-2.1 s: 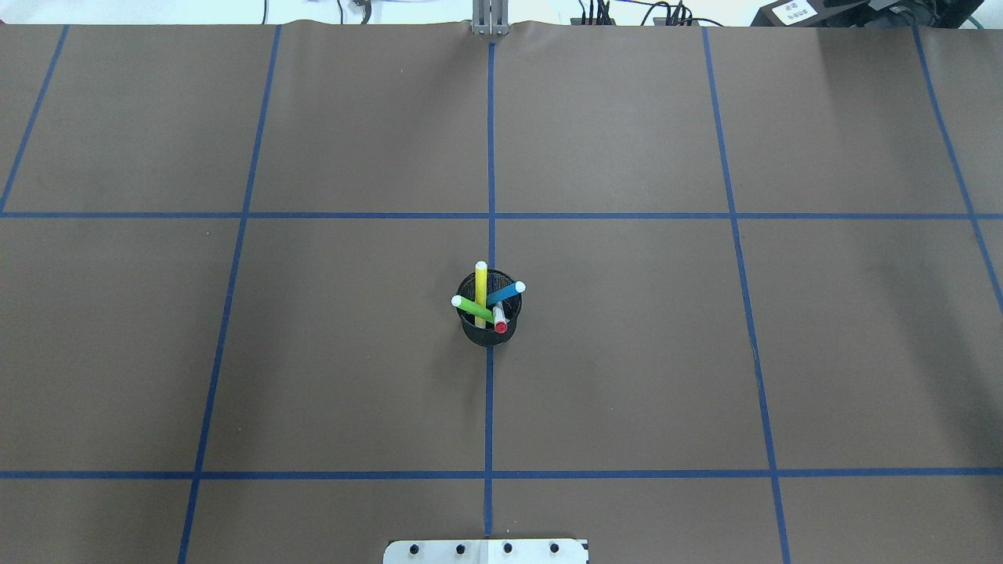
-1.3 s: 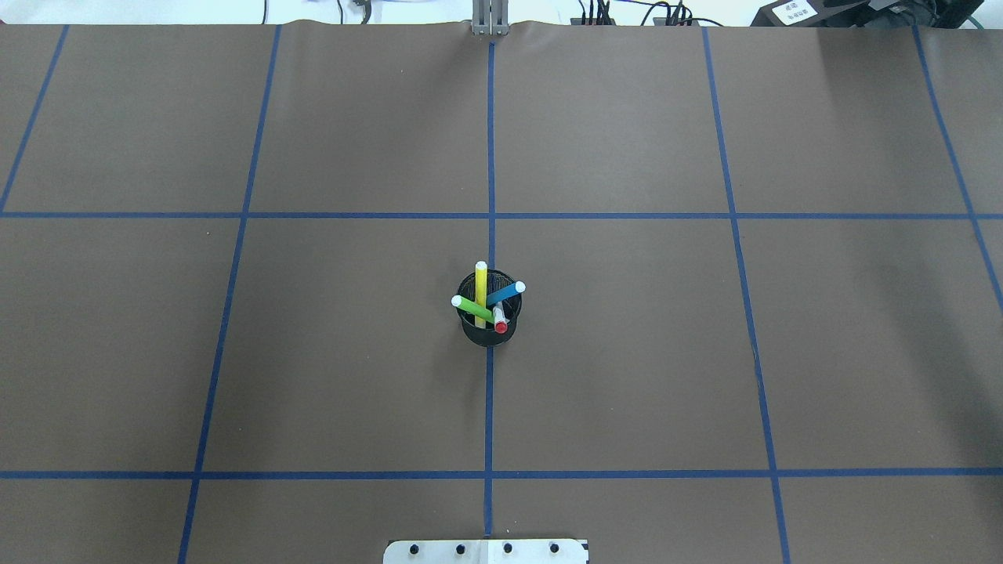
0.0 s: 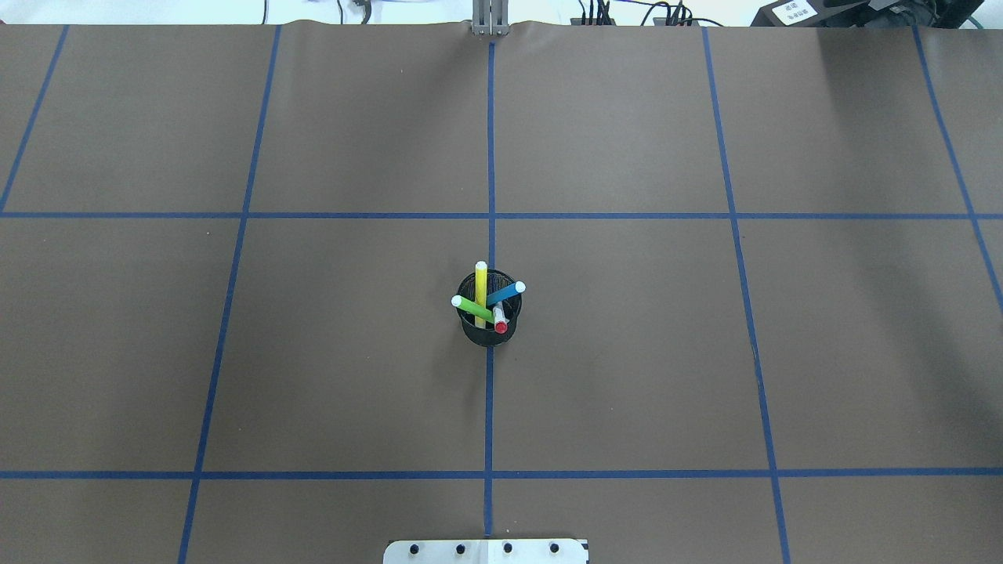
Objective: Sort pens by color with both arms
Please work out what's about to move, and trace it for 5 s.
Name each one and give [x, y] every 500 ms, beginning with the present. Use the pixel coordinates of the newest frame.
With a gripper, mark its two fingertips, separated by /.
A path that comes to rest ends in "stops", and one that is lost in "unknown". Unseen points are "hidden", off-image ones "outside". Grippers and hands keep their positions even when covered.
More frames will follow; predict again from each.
robot's left gripper: outside outside outside/[42, 133] [69, 144]/[133, 152] [117, 153]/[182, 160] [146, 159]/[211, 166] stops
robot's right gripper: outside outside [961, 133]/outside [852, 135]/[914, 138] [720, 178]/[783, 181] [617, 239]/[682, 235] [523, 283]/[583, 277] [505, 299]/[552, 293] [502, 295]/[536, 290] [497, 292]/[526, 288] [501, 294]/[526, 290]

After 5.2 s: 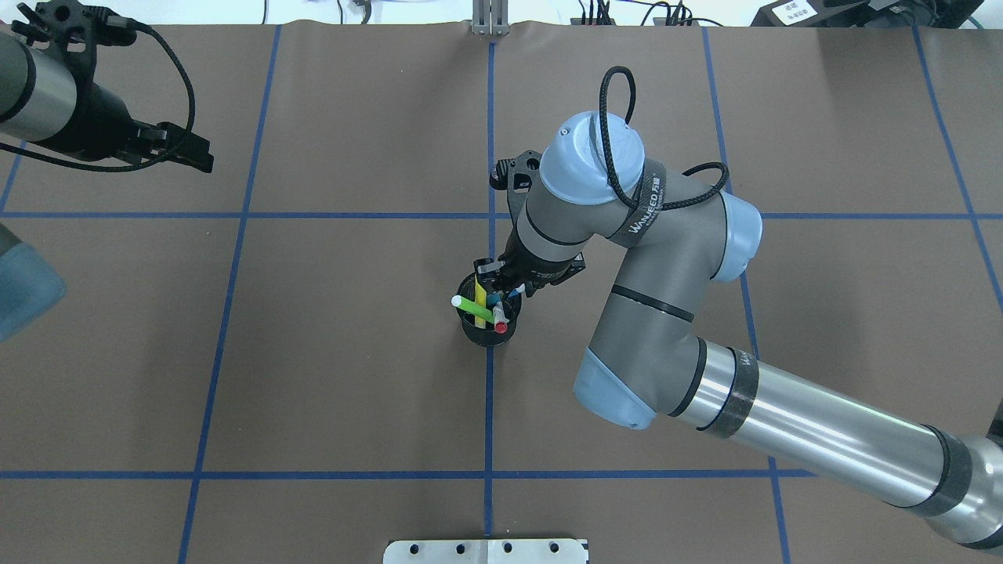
blue pen: [500, 296] [497, 297] [492, 279] [487, 240] hidden hidden hidden [612, 135] [608, 145] stops
robot's left gripper: [143, 157]/[209, 164] [143, 157]/[209, 165] [143, 158]/[209, 165] [148, 162]/[214, 170] [153, 167]/[218, 175] [160, 173]/[224, 181] [170, 180]/[234, 187] stops
robot's right gripper: [502, 294]/[526, 291] [505, 293]/[517, 291] [499, 285]/[513, 283] [497, 223]/[513, 223] [560, 152]/[575, 153] [591, 117]/[603, 119] [618, 113]/[629, 115] [607, 145]/[617, 147] [609, 152]/[620, 155] [591, 153]/[623, 161] [569, 152]/[622, 164]

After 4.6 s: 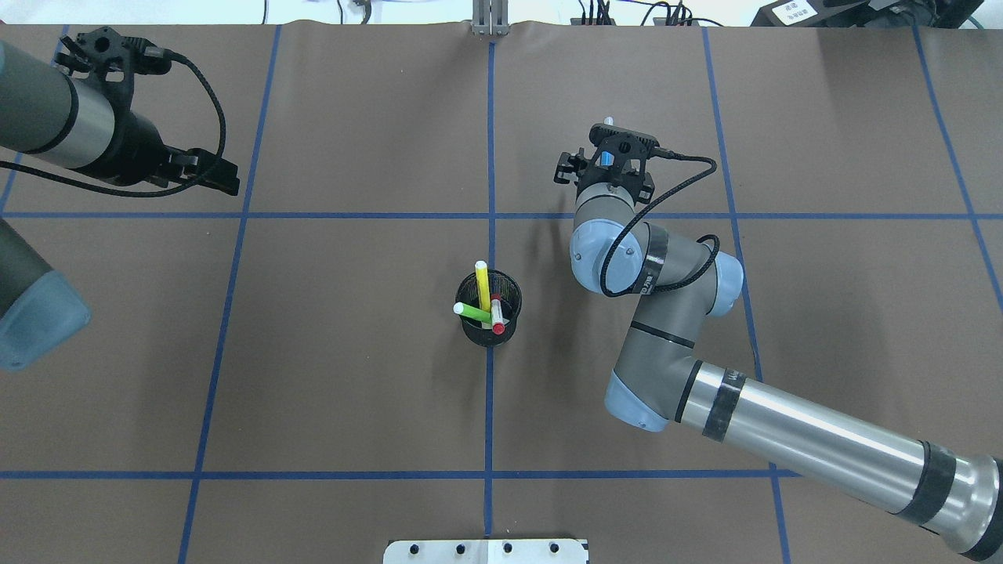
robot's left gripper: [171, 179]/[235, 187] [184, 186]/[248, 193] [250, 213]/[317, 211] [339, 270]/[410, 263] [435, 321]/[507, 312] [475, 331]/[535, 325] [484, 331]/[526, 328] [485, 330]/[523, 329] [487, 331]/[517, 330] [495, 331]/[509, 330] [500, 327]/[513, 327]
robot's right gripper: [585, 153]/[624, 163] [570, 151]/[623, 163] [602, 136]/[661, 145] [663, 137]/[724, 139] [726, 130]/[787, 126] [744, 130]/[805, 124] stops

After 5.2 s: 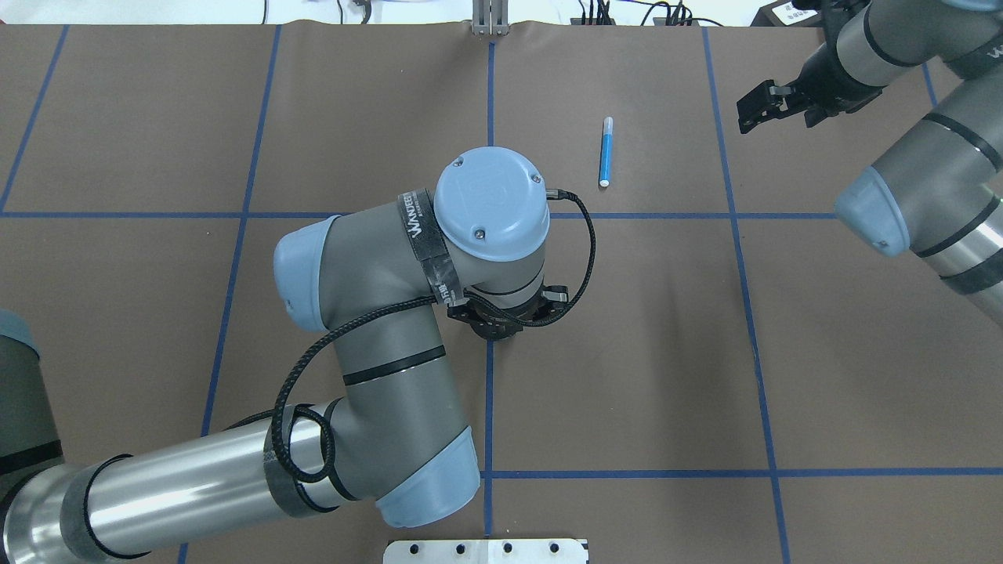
robot's left gripper: [504, 323]/[517, 322] [503, 299]/[517, 299] [498, 263]/[513, 263] [519, 219]/[532, 219] [546, 163]/[557, 164] [549, 132]/[559, 133] [542, 130]/[554, 132] [557, 133]/[575, 136] [557, 134]/[590, 139] [569, 127]/[629, 136] [557, 135]/[623, 147]
robot's right gripper: [743, 128]/[804, 122] [742, 127]/[802, 121] [742, 127]/[802, 121] [743, 128]/[804, 122] [744, 129]/[805, 123] [745, 130]/[805, 124] [744, 130]/[804, 125] [744, 130]/[804, 125] [742, 128]/[803, 123] [738, 124]/[798, 119] [702, 125]/[763, 120]

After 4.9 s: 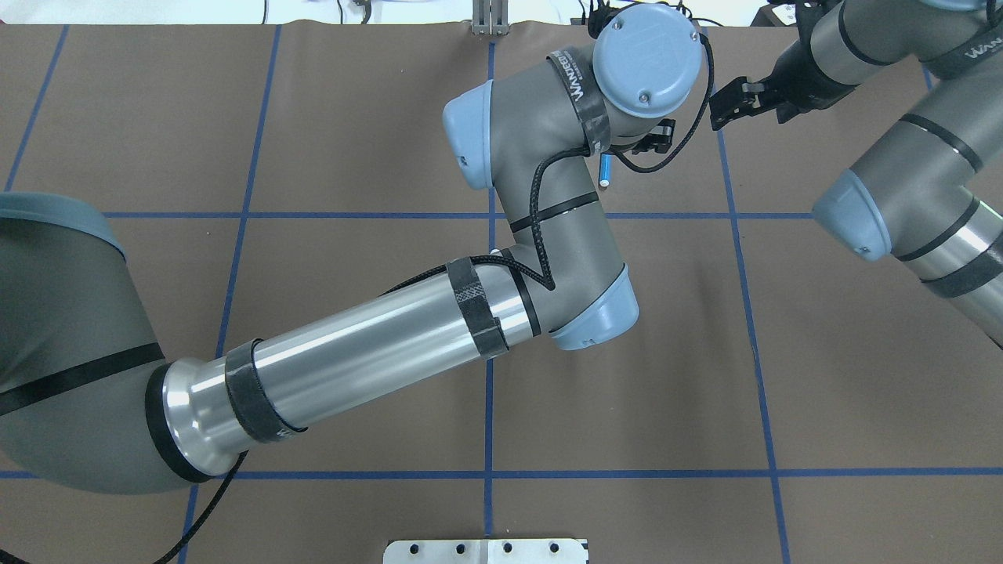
robot's left gripper: [565, 135]/[630, 146] [461, 120]/[529, 143] [298, 98]/[362, 133] [231, 84]/[289, 124] [224, 80]/[283, 119] stops
robot's right gripper: [714, 124]/[774, 118] [649, 131]/[712, 138] [572, 151]/[636, 173] [499, 196]/[567, 221] [460, 235]/[525, 257] [443, 262]/[499, 280] [460, 278]/[493, 290] [465, 287]/[498, 298] [465, 297]/[490, 306] [469, 301]/[483, 306] [474, 305]/[485, 309]

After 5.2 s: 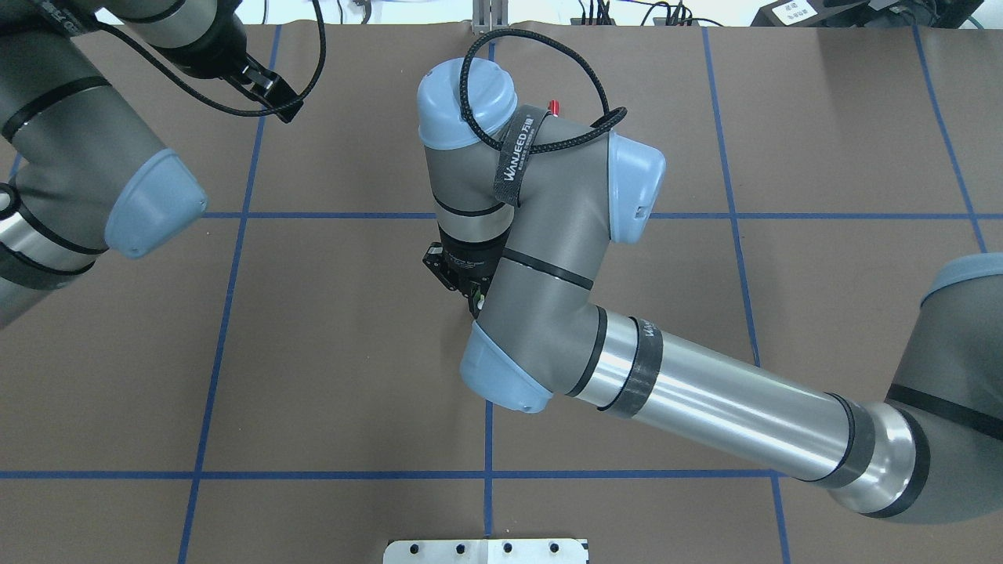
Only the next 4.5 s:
green pen: [491, 299] [498, 281] [506, 238] hidden hidden hidden hidden [503, 124] stops
robot's left gripper: [229, 74]/[289, 114] [230, 77]/[289, 117] [232, 82]/[291, 122] [232, 88]/[291, 127] [229, 98]/[290, 134] [224, 103]/[286, 136] [224, 104]/[286, 137] [227, 106]/[289, 139] [269, 131]/[334, 156] [338, 187]/[409, 192]
robot's right gripper: [478, 307]/[490, 311] [494, 295]/[508, 300] [507, 244]/[521, 248] [500, 186]/[514, 189] [488, 146]/[500, 148] [498, 125]/[509, 126] [497, 122]/[509, 123] [473, 110]/[525, 116] [498, 88]/[555, 96] [592, 81]/[652, 83]

